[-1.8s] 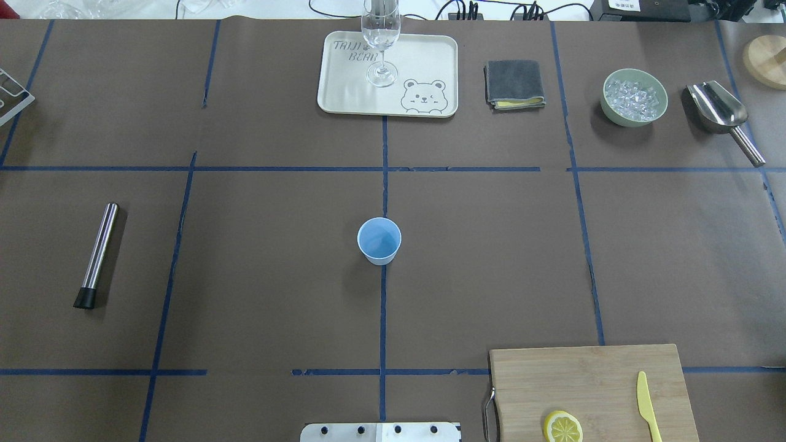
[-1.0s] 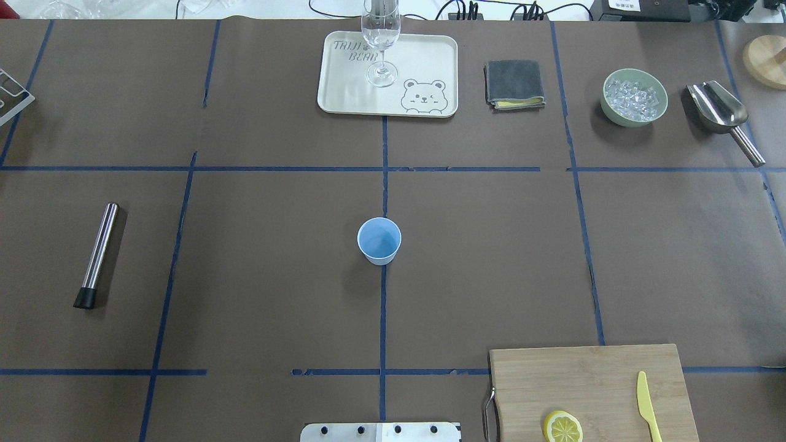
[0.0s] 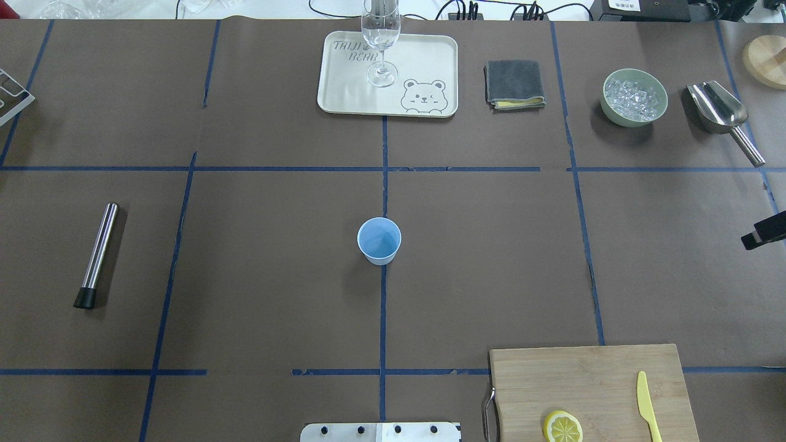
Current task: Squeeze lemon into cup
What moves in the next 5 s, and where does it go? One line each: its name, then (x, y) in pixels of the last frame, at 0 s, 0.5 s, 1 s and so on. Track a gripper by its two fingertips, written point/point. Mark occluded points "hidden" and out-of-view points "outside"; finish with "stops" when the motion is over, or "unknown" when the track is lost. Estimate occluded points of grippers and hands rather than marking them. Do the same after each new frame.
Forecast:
lemon slice: (564, 428) (564, 428) (564, 428) (564, 428) (564, 428) (564, 428) (564, 428) (564, 427) (564, 419) (566, 408) (530, 380)
robot's right gripper: (749, 243)/outside (629, 306)/(675, 305) (554, 406)/(604, 410) outside outside (541, 439)/outside (544, 434)/(587, 438) (546, 429)/(583, 433) (547, 421)/(579, 425) (547, 409)/(579, 414) (519, 387)/(552, 393)

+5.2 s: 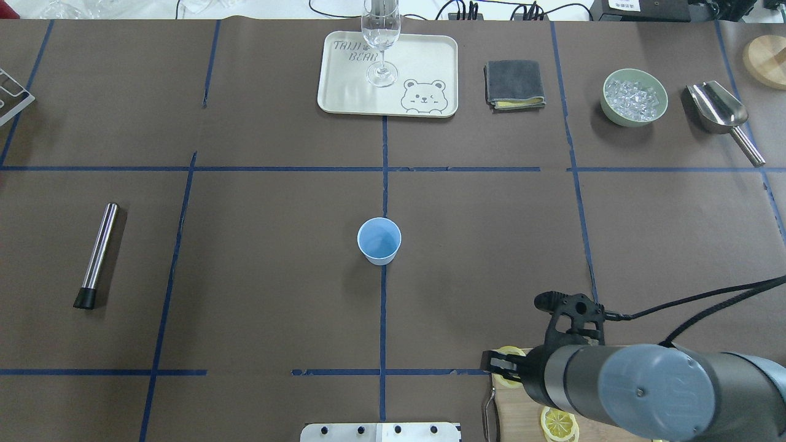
lemon slice: (510, 366) (434, 300) (387, 248) (382, 245) stops
robot's left gripper: outside outside outside outside outside outside outside outside outside (12, 198)/(53, 205) (64, 211)/(102, 215)
robot's right gripper: (491, 364)/(524, 372) (411, 290)/(443, 303) (373, 244)/(404, 258) (366, 238)/(396, 253) (365, 234)/(394, 249) (364, 232)/(396, 248) (362, 228)/(399, 246) (375, 218)/(420, 242) (448, 220)/(496, 244) (506, 228)/(556, 245) (540, 234)/(591, 251)

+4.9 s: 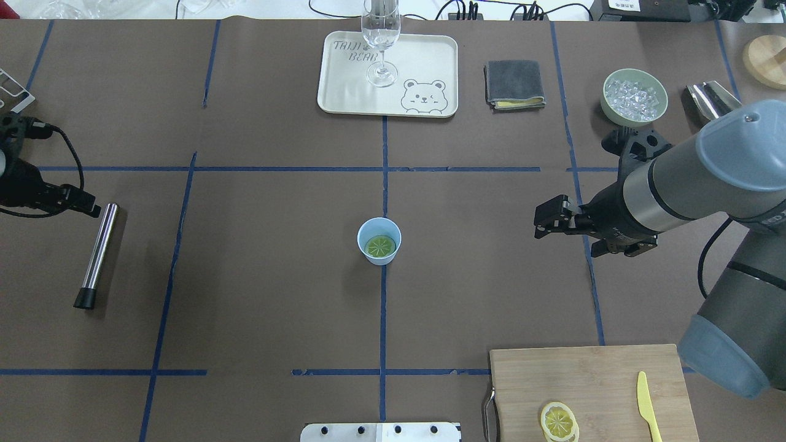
steel muddler with black tip: (97, 255) (97, 255) (97, 255) (100, 252) (133, 231) (184, 201) (247, 193) (277, 180) (309, 176) (360, 167) (360, 182)
robot's left gripper: (57, 208)/(97, 212) (85, 217)/(122, 218) (90, 219)/(122, 222) (105, 219)/(118, 220) (137, 192)/(150, 195) (200, 157)/(214, 162) (257, 148)/(272, 154) (274, 130)/(291, 132) (305, 126)/(322, 128) (343, 120)/(360, 122) (330, 119)/(347, 121)
robot's right gripper: (538, 233)/(589, 250) (541, 235)/(592, 251) (541, 234)/(593, 250) (544, 232)/(596, 249) (546, 229)/(598, 246) (549, 228)/(601, 246) stops

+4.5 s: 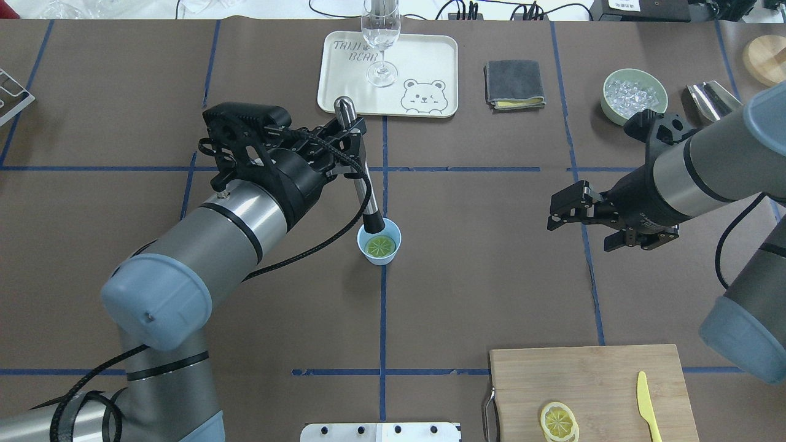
steel muddler with black tip: (360, 167) (360, 182) (360, 196) (362, 204) (368, 205) (370, 202) (367, 196) (368, 199) (372, 207) (373, 212) (374, 218)
robot's left gripper: (343, 120)/(360, 122) (330, 119)/(347, 121) (329, 152)/(346, 154) (351, 175)/(368, 177) (356, 173)/(373, 176) (354, 169)/(372, 172) (352, 164)/(369, 166) (355, 166)/(373, 168) (358, 173)/(375, 176) (361, 185)/(377, 188) (365, 195)/(381, 198)

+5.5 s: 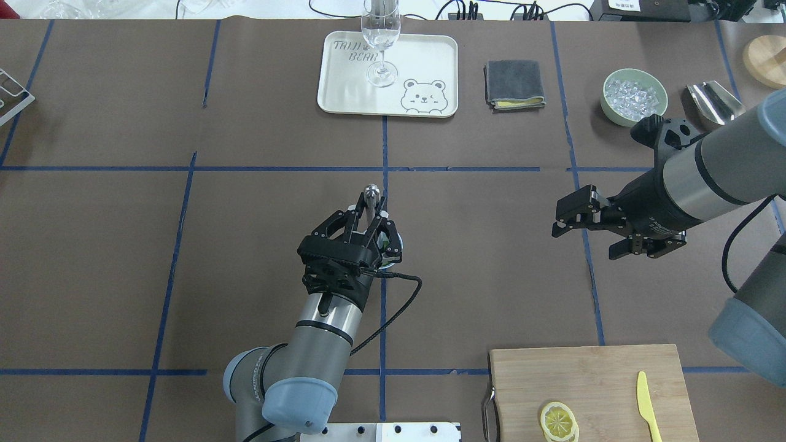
steel muddler with black tip: (377, 221) (386, 173) (334, 175) (274, 185) (211, 195) (113, 215) (65, 233) (63, 243) (79, 247) (87, 251) (87, 253)
robot's left gripper: (370, 189)/(387, 193) (375, 139)/(395, 144) (358, 148)/(376, 155) (308, 155)/(324, 164) (224, 151)/(238, 159) (112, 177)/(124, 185) (54, 205)/(68, 210) (68, 200)/(83, 201) (83, 211)/(98, 212) (91, 219)/(105, 220) (90, 221)/(105, 222)

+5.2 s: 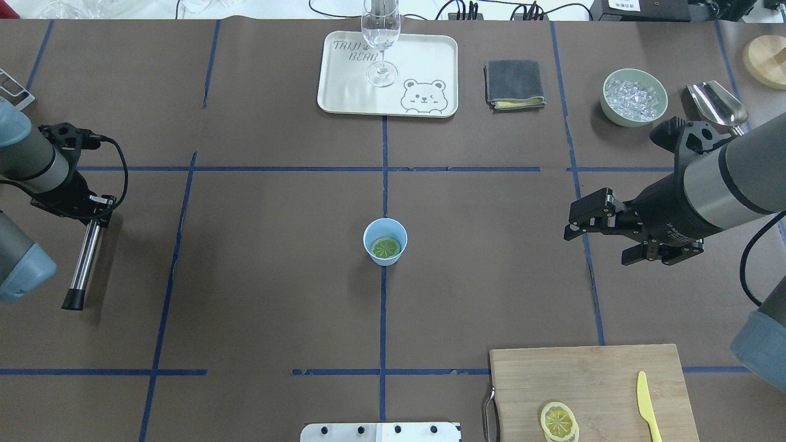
robot's left gripper: (91, 222)/(105, 223) (93, 223)/(109, 225) (79, 218)/(120, 223) (58, 179)/(102, 186) outside outside outside outside outside outside outside
robot's right gripper: (567, 235)/(620, 258) (567, 235)/(620, 258) (567, 235)/(620, 258) (573, 235)/(626, 258) (619, 234)/(672, 249) (729, 219)/(780, 226) outside outside outside outside outside

